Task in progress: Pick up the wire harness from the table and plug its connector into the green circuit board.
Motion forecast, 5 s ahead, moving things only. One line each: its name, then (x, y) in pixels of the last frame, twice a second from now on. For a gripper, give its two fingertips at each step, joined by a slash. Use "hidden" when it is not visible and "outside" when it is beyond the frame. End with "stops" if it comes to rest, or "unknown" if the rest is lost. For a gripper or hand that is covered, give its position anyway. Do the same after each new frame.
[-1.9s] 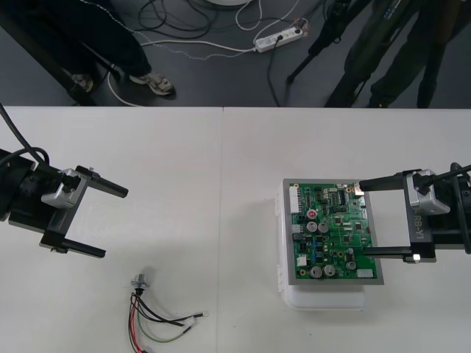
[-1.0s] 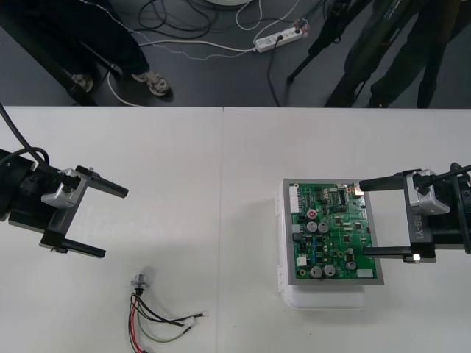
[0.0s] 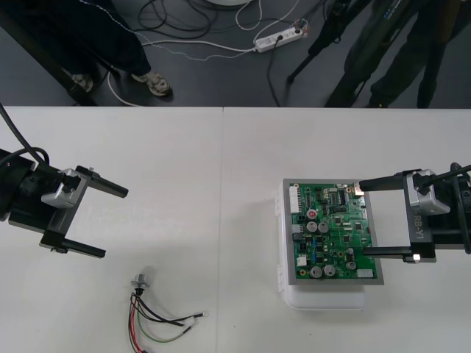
robot's left gripper: (99, 254)/(121, 201) (99, 254)/(121, 201) (103, 263)/(124, 211) (106, 270)/(126, 218) (97, 271)/(120, 219) (82, 279)/(115, 229) (70, 283)/(116, 246) (89, 267)/(132, 253) (101, 267)/(141, 268) (98, 268)/(137, 273) (99, 271)/(138, 275)
robot's right gripper: (362, 244)/(359, 187) (362, 244)/(359, 187) (362, 244)/(359, 187) (362, 245)/(359, 187) (363, 248)/(360, 192) (362, 243)/(358, 186) (369, 245)/(358, 180) (374, 240)/(362, 175) (368, 235)/(358, 173) (367, 226)/(362, 161) (373, 218)/(368, 155)

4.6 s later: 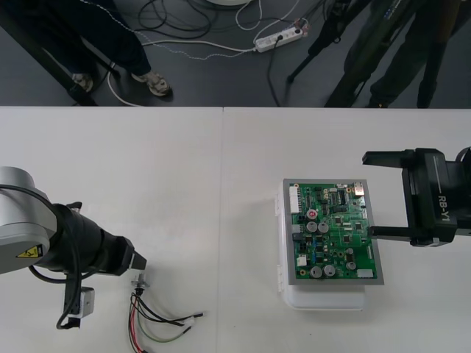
robot's left gripper: (95, 266)/(135, 270) (101, 274)/(139, 279) (108, 282)/(146, 288) (115, 282)/(154, 280) (115, 288)/(155, 288) (118, 285)/(158, 286) (118, 288)/(158, 288) (118, 287)/(158, 288) (131, 286)/(145, 287) stops
robot's right gripper: (368, 223)/(363, 159) (374, 215)/(369, 153) (377, 201)/(373, 141) (380, 194)/(374, 134) (372, 202)/(363, 140) (356, 218)/(343, 154) (351, 217)/(338, 152) (347, 218)/(336, 155) stops

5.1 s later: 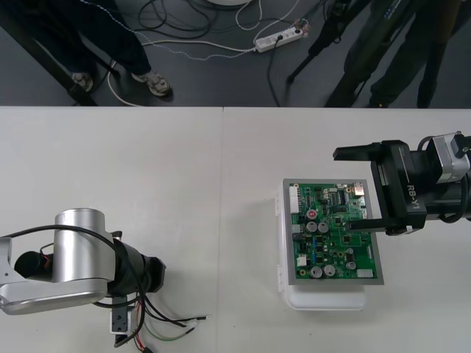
multicolored wire harness: (161, 317) (168, 296) (174, 276) (182, 254) (190, 233) (189, 220) (199, 205) (213, 199) (228, 204) (235, 225) (247, 225)
robot's left gripper: (133, 283)/(147, 283) (143, 263)/(158, 261) (140, 253)/(155, 247) (141, 235)/(155, 225) (149, 223)/(160, 208) (145, 220)/(154, 203) (155, 215)/(160, 196) (168, 223)/(173, 201) (184, 251)/(190, 228) (188, 280)/(197, 257) (193, 291)/(206, 267)

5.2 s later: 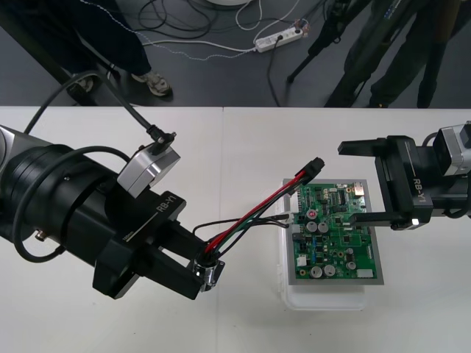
multicolored wire harness: (252, 226) (271, 239) (286, 254) (289, 258) (290, 260) (290, 260) (290, 260) (289, 260) (289, 260) (289, 260) (290, 264)
robot's left gripper: (195, 293)/(208, 271) (208, 302)/(222, 283) (217, 320)/(231, 302) (219, 325)/(234, 307) stops
robot's right gripper: (350, 211)/(339, 149) (351, 210)/(340, 148) (361, 205)/(345, 142) (364, 210)/(345, 146) (374, 218)/(346, 152) (377, 228)/(337, 159) (391, 222)/(339, 153) (405, 243)/(338, 162) (405, 253)/(332, 172) (410, 257)/(333, 173) (407, 257)/(328, 177)

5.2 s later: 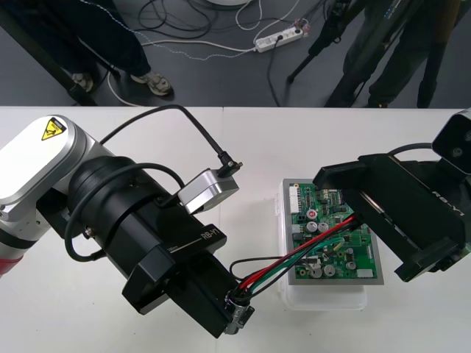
multicolored wire harness: (291, 265) (291, 268) (291, 268) (291, 268) (291, 263) (290, 259) (300, 253) (309, 246) (336, 215) (319, 248) (311, 230)
robot's left gripper: (219, 332)/(235, 315) (219, 334)/(235, 317) (219, 334)/(235, 317) (219, 334)/(235, 317) (212, 340)/(239, 313) (197, 341)/(245, 293) (196, 316)/(240, 269) (191, 277)/(234, 226) (195, 257)/(227, 200) (211, 254)/(225, 180) (211, 240)/(212, 165)
robot's right gripper: (401, 260)/(324, 180) (400, 261)/(323, 182) (378, 241)/(338, 199) (360, 223)/(351, 213) (360, 223)/(351, 213) (360, 222)/(351, 213) (365, 216)/(356, 206) (368, 216)/(359, 206) (401, 190)/(392, 181) (370, 231)/(363, 221) (342, 201)/(338, 193)

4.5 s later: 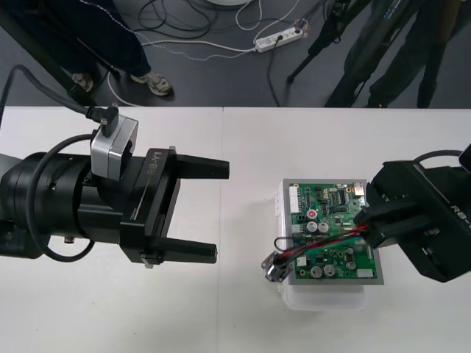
multicolored wire harness: (319, 248) (311, 230) (302, 212) (293, 196) (282, 208) (284, 206) (281, 208) stops
robot's left gripper: (211, 254)/(225, 180) (211, 240)/(212, 165) (207, 235)/(206, 161) (211, 228)/(210, 153) (222, 230)/(222, 155) (232, 207)/(232, 142) (248, 202)/(250, 137) (265, 226)/(272, 153) (277, 238)/(285, 161) (281, 240)/(289, 162) (284, 224)/(289, 174)
robot's right gripper: (370, 231)/(363, 221) (342, 201)/(338, 193) (332, 184)/(330, 176) (317, 179)/(317, 171) (308, 184)/(308, 175) (306, 182)/(307, 172) (302, 195)/(303, 185) stops

